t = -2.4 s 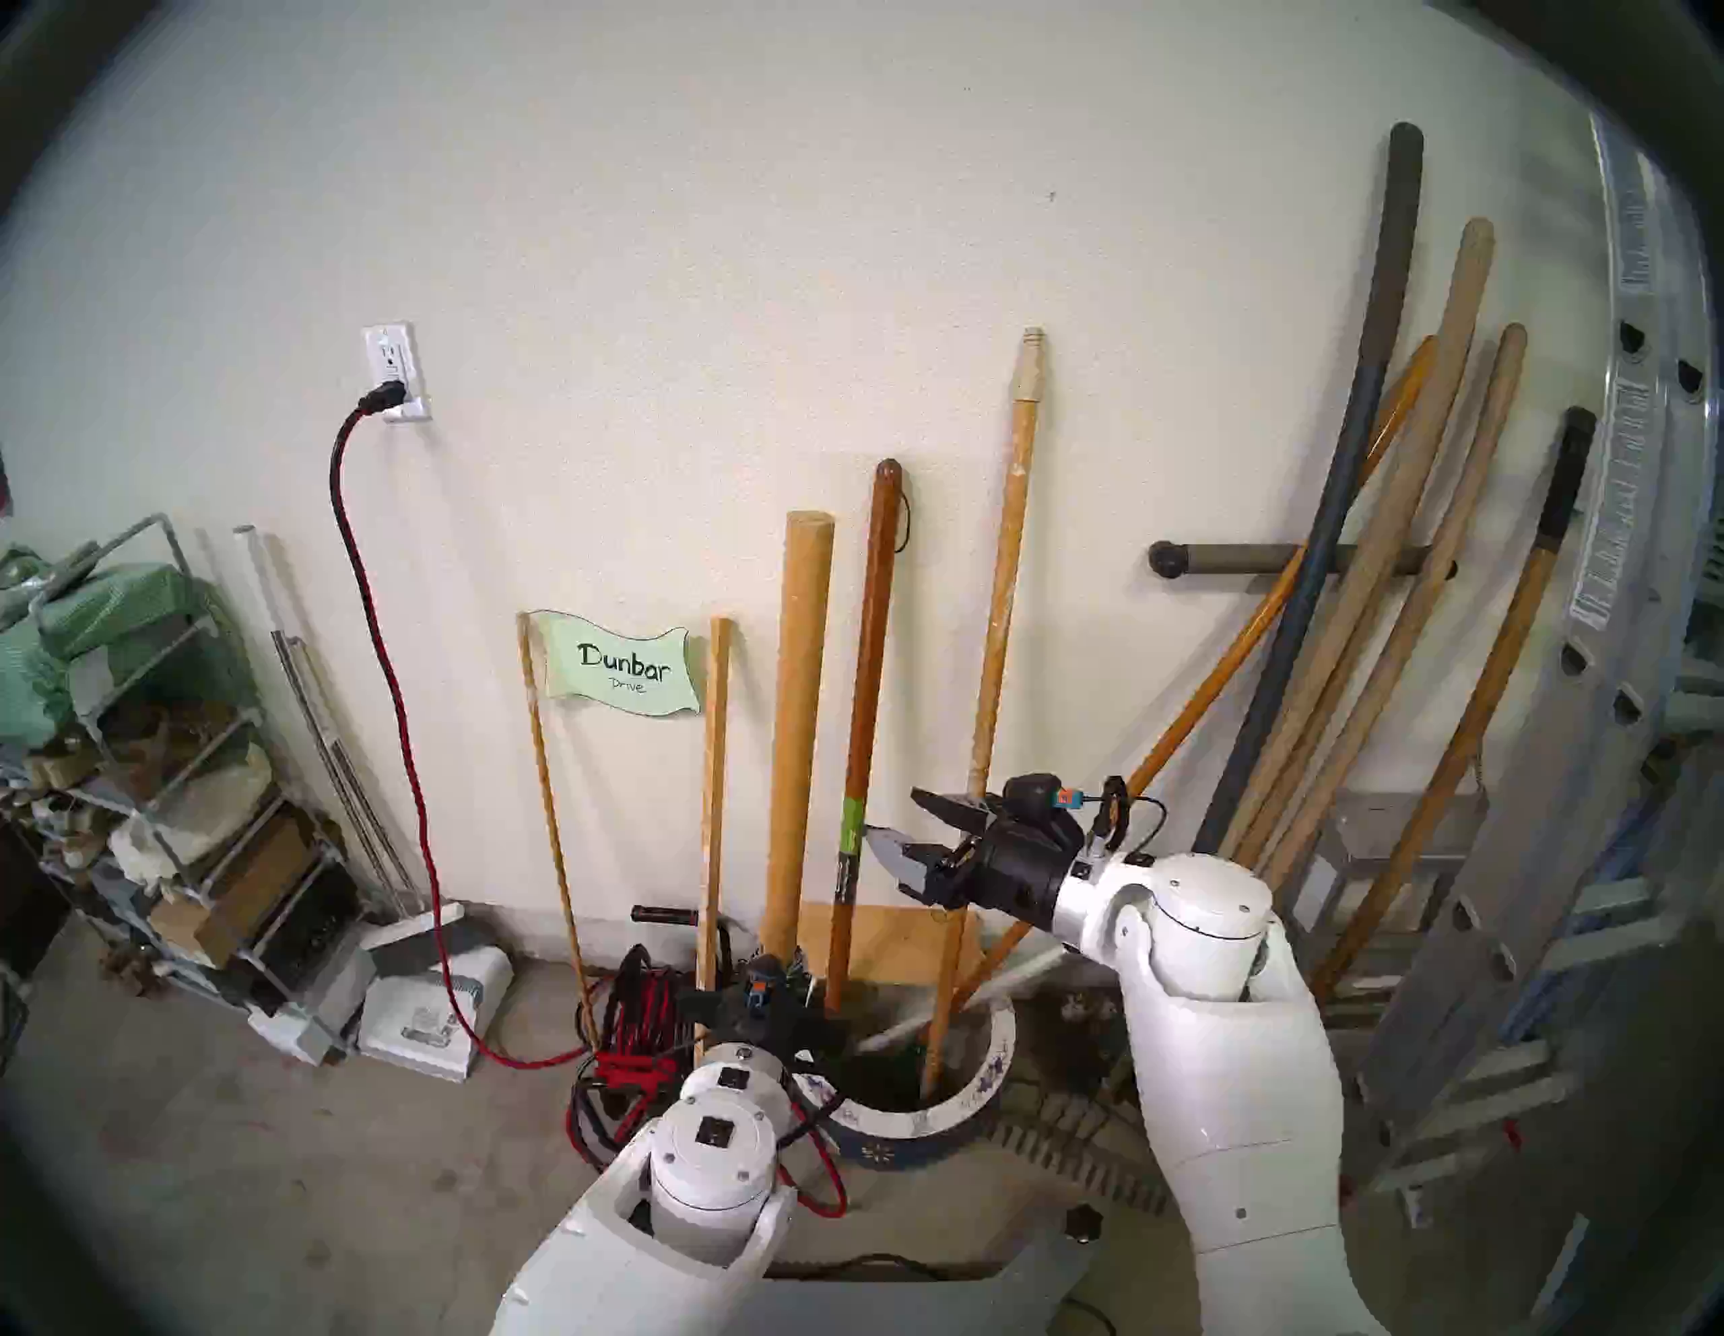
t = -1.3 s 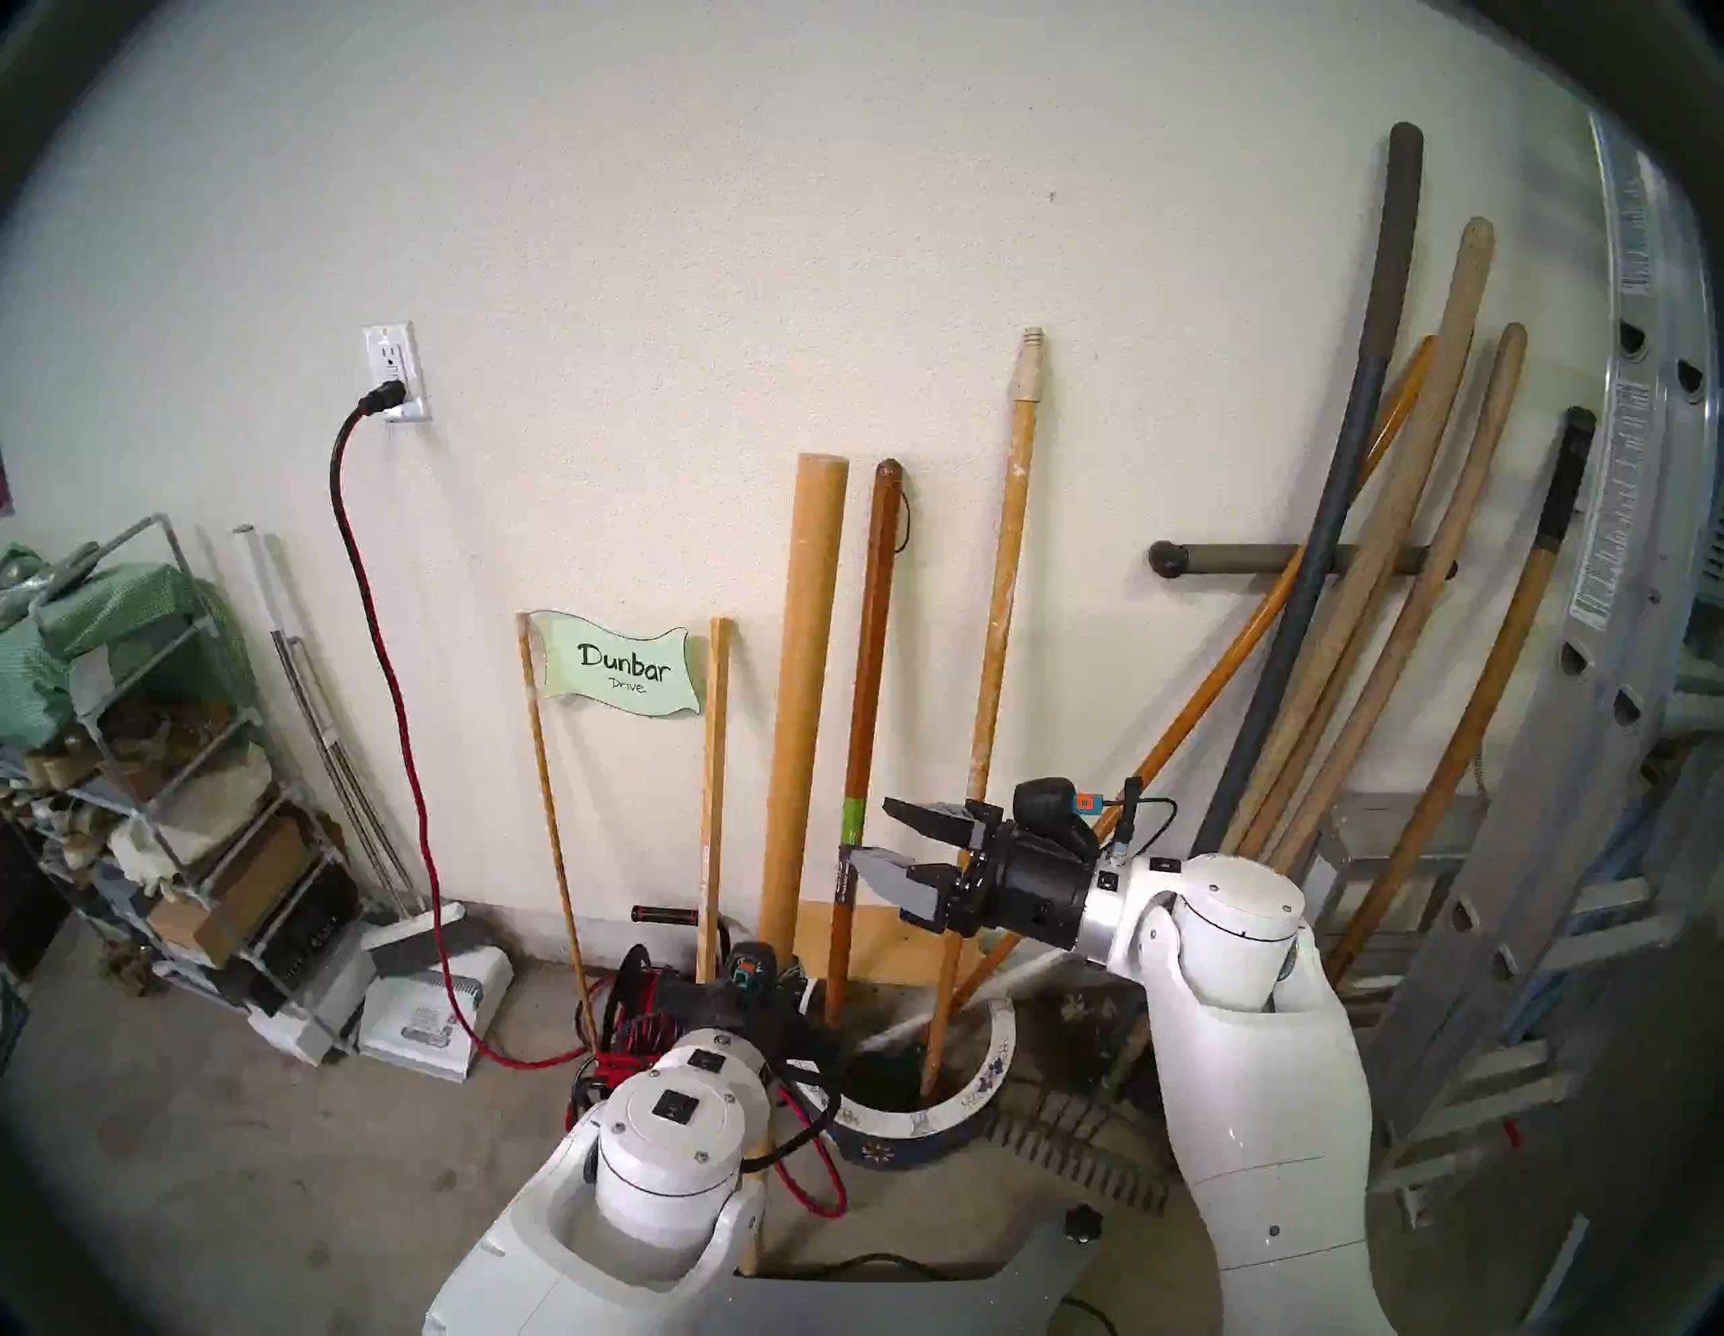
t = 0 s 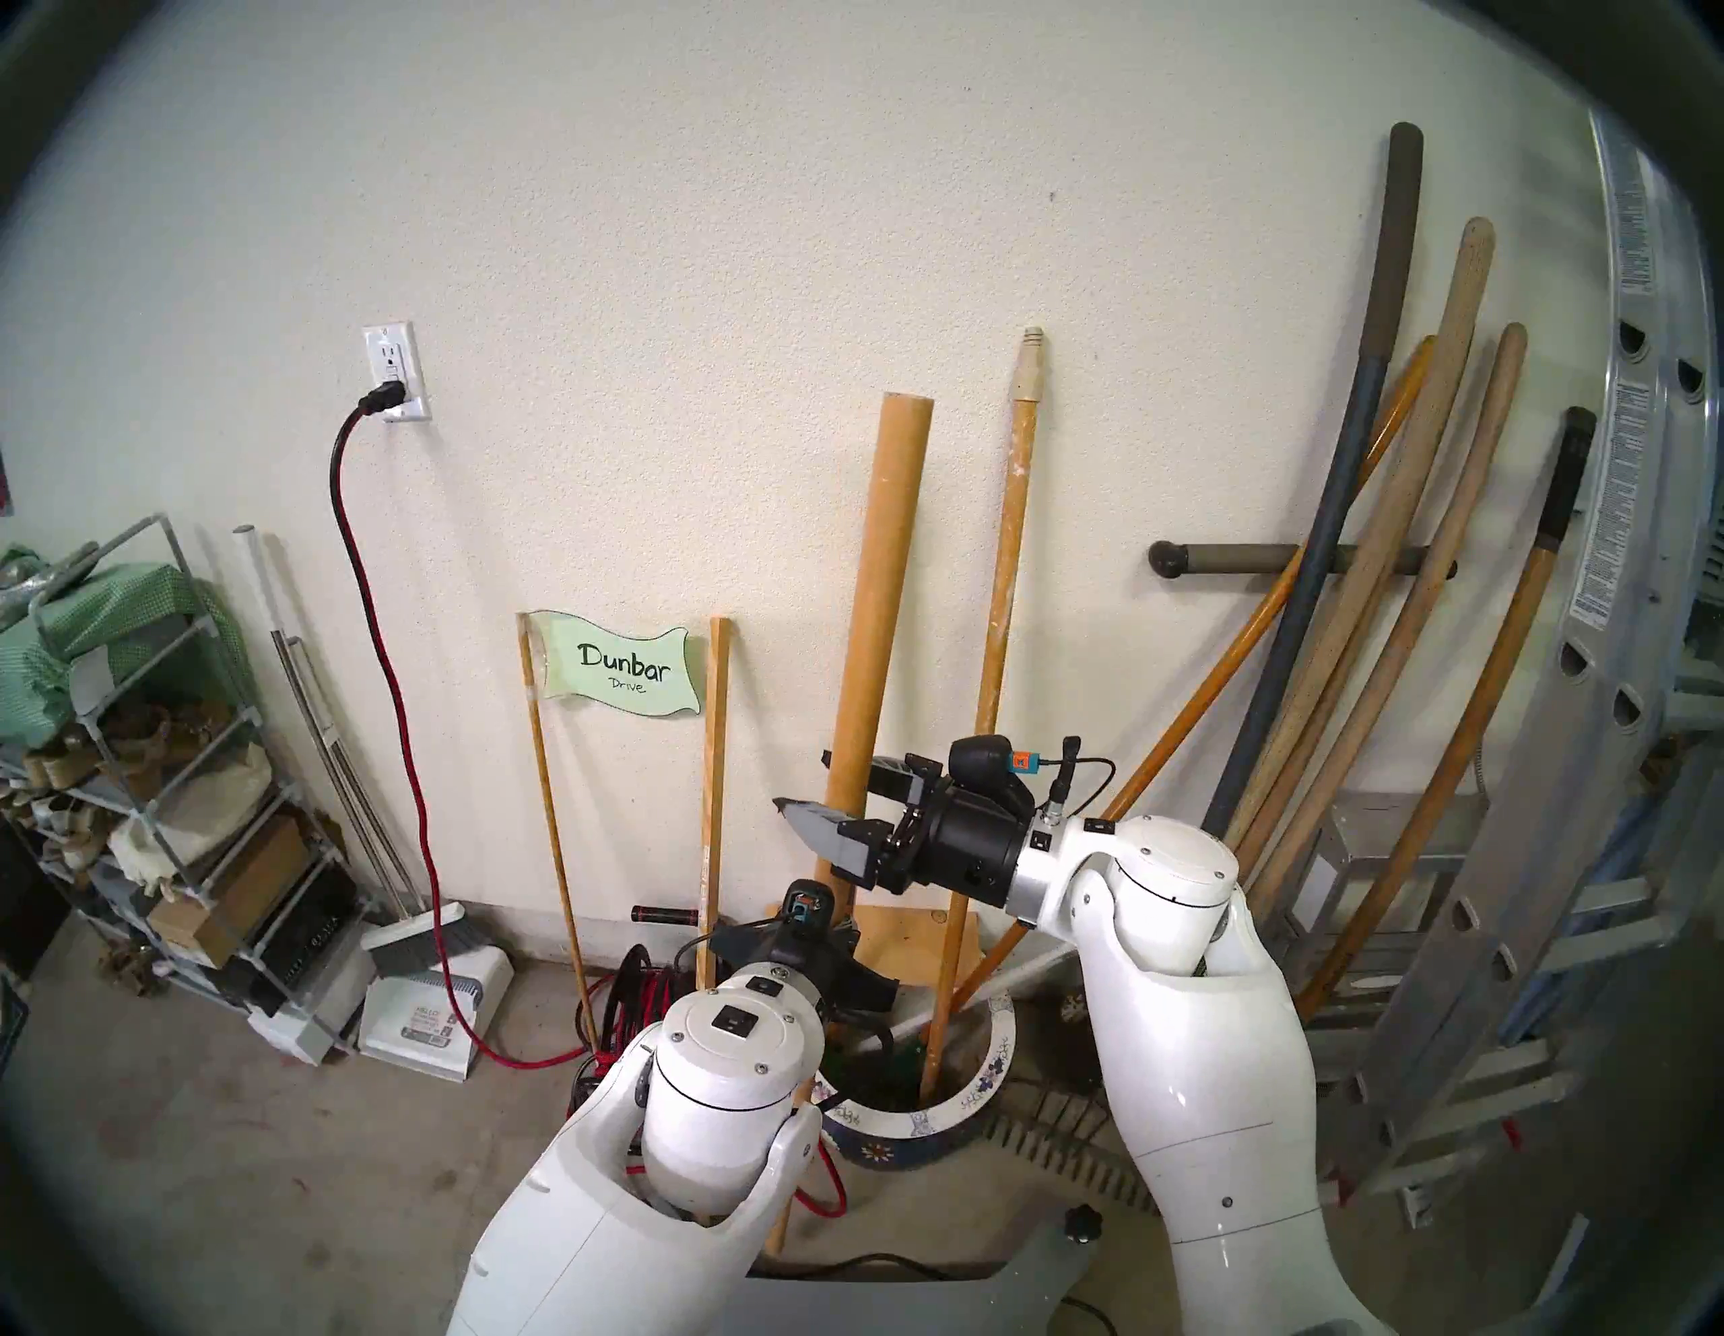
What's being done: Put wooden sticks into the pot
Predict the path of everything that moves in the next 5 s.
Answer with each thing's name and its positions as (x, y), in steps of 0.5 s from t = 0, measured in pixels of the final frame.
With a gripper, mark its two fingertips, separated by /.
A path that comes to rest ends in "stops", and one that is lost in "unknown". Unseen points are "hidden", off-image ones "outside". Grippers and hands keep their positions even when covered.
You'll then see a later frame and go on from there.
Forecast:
thick light wooden stick: (843, 803) (851, 803) (857, 797) (884, 762) (910, 727) (953, 654) (1007, 593) (1056, 541) (1070, 507) (1065, 495) (1064, 490)
robot's left gripper: (825, 910)/(848, 917) (834, 908)/(858, 915) (819, 895)/(847, 903) (789, 908)/(878, 931) (748, 897)/(844, 912) (696, 903)/(793, 910) (692, 929)/(788, 935) (688, 935)/(784, 944) stops
robot's right gripper: (824, 764)/(778, 802) (811, 725)/(766, 757) (809, 736)/(789, 749) (824, 709)/(804, 720) (874, 650)/(854, 658) (912, 577)/(892, 582) (970, 474)/(951, 476) (1030, 390)/(1013, 387) (1041, 305)/(1023, 302) (1033, 312)/(1011, 312) (1036, 341)/(1013, 344)

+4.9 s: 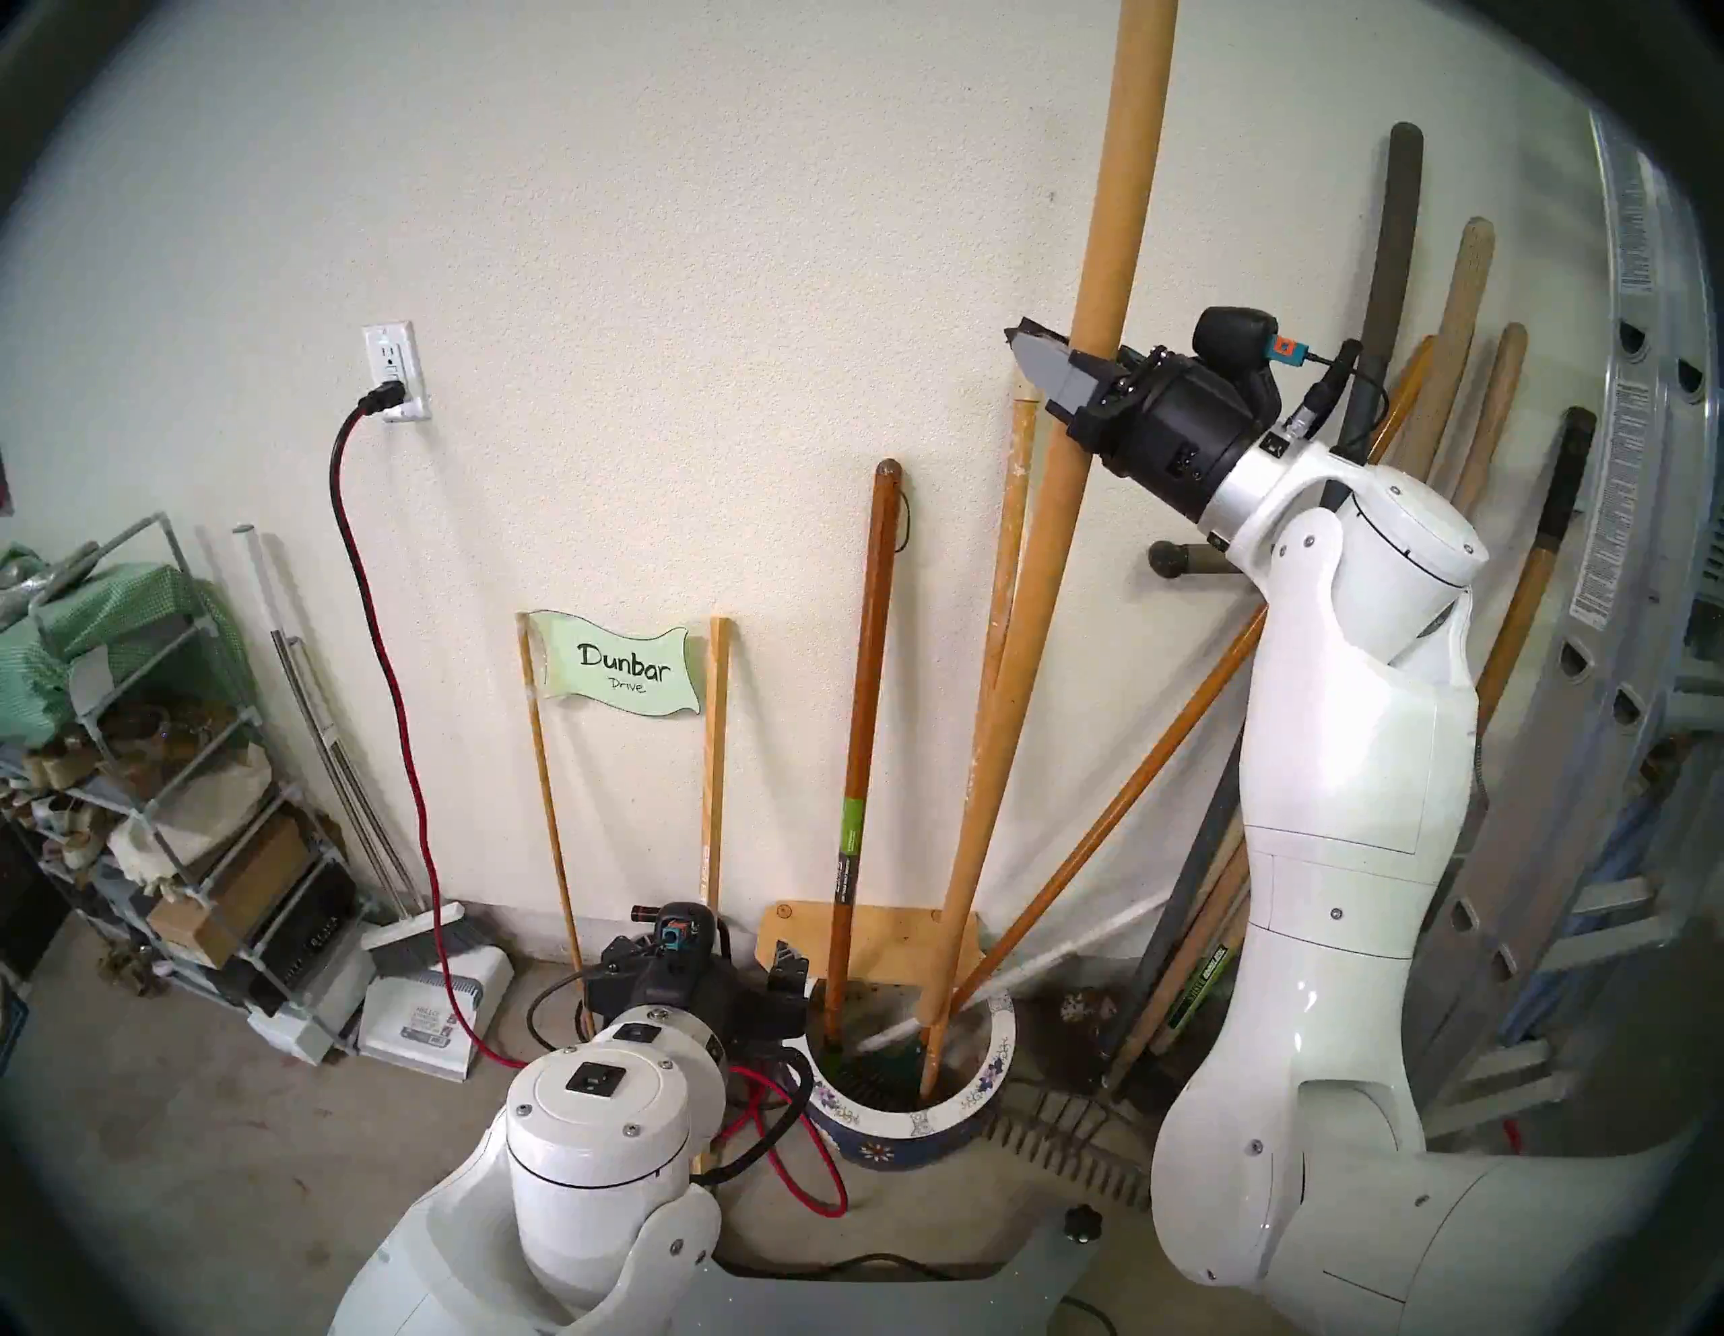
thick light wooden stick: (1061, 485) (1060, 527) (1043, 589) (1040, 650) (1035, 682) (1032, 715) (1036, 739) (1031, 743) stops
robot's right gripper: (1034, 329)/(1011, 332) (1031, 406)/(1010, 410) (1008, 490)/(986, 494) (1019, 564)/(998, 567) (1012, 602)/(990, 605) (1014, 639)/(993, 642) (1027, 671)/(1006, 673) (1029, 658)/(1008, 660) (1028, 648)/(1008, 649) stops

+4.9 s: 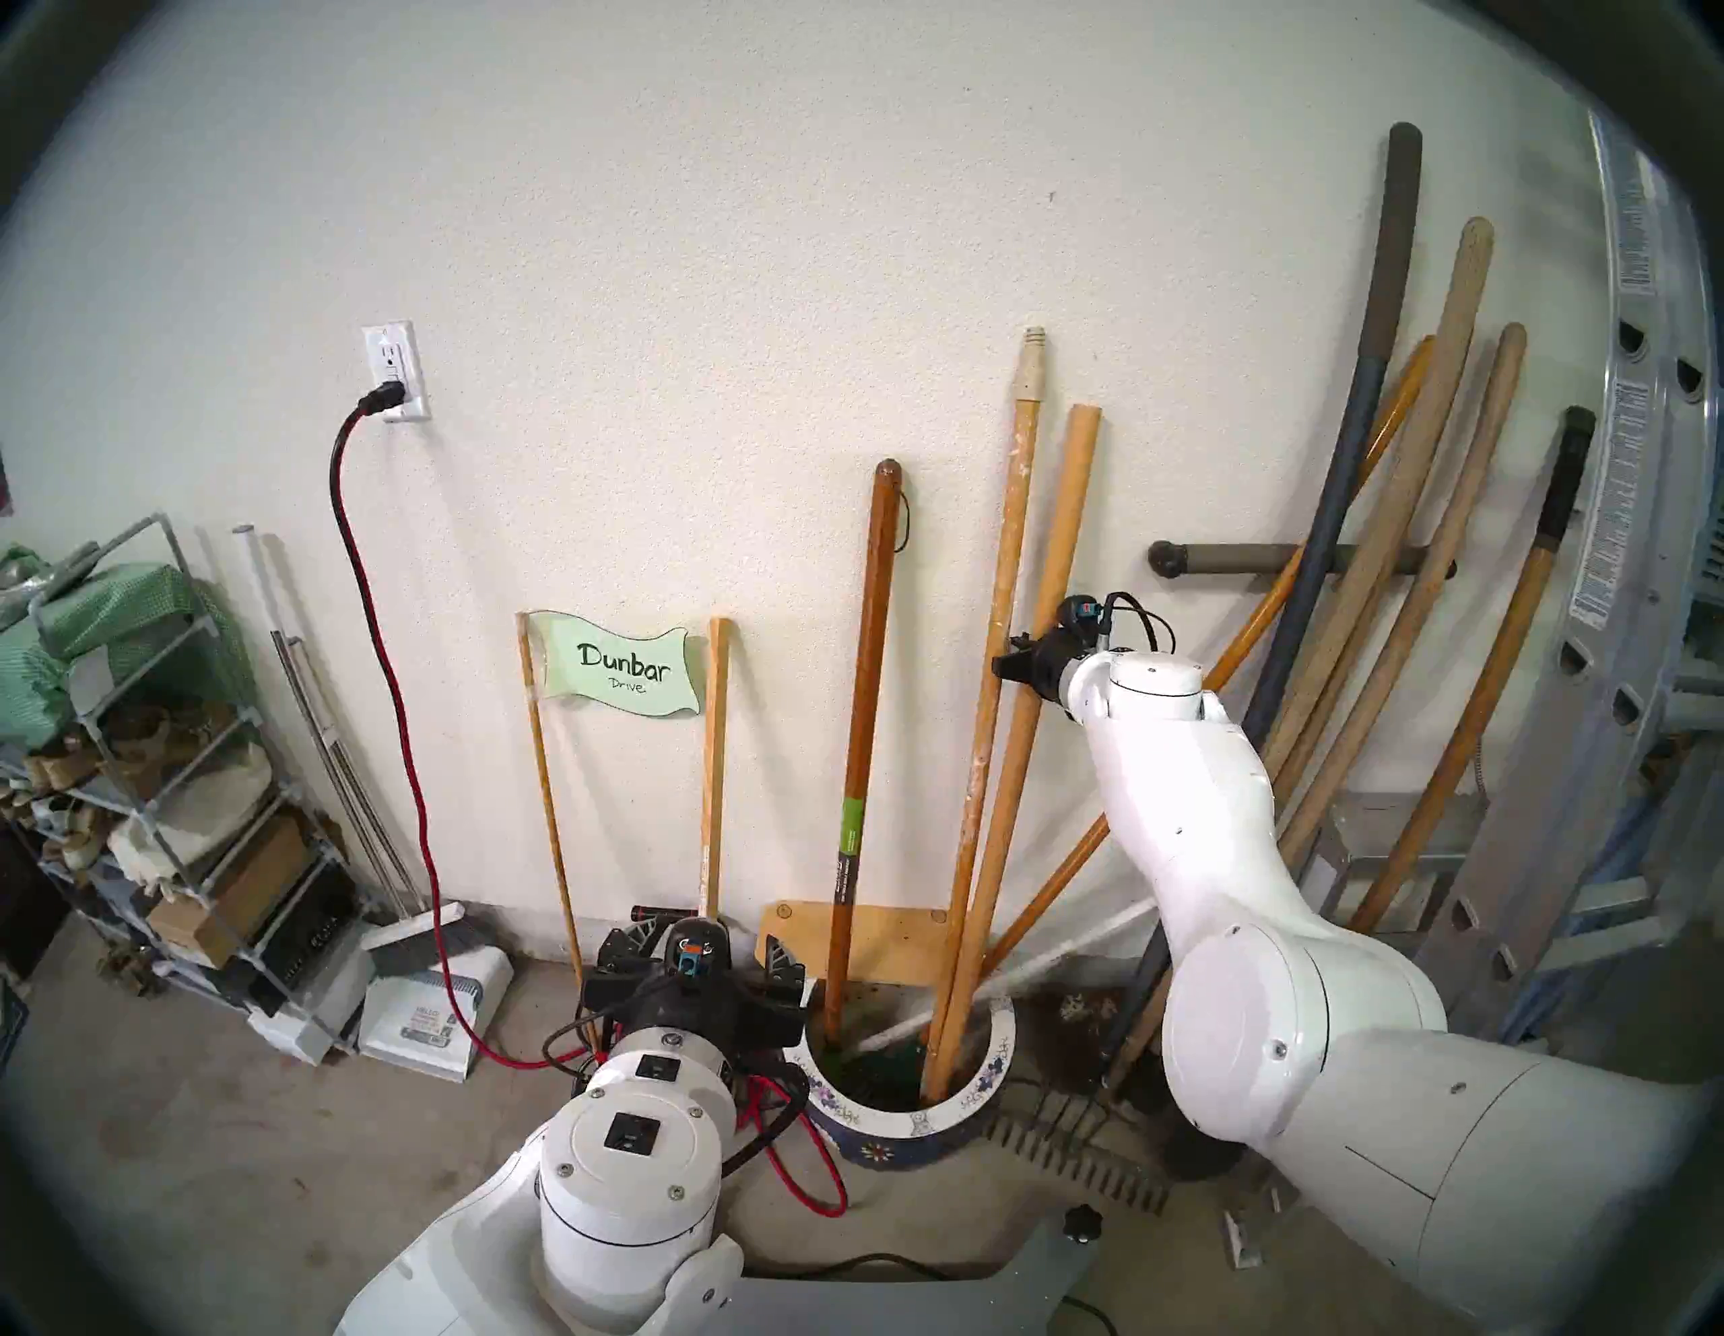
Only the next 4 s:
robot's left gripper: (674, 923)/(769, 940) (678, 926)/(773, 945) (680, 930)/(775, 949) (677, 930)/(771, 949) (675, 927)/(770, 946) (633, 922)/(720, 946) (569, 866)/(649, 886) (619, 871)/(699, 889) (604, 877)/(686, 894)
robot's right gripper: (1029, 641)/(1008, 641) (1051, 610)/(1015, 613) (1063, 601)/(1015, 604) (1076, 594)/(1017, 599) (1098, 582)/(1033, 596) (1138, 632)/(1071, 652) (1111, 704)/(1046, 731) (1105, 739)/(1039, 769) (1100, 750)/(1034, 779)

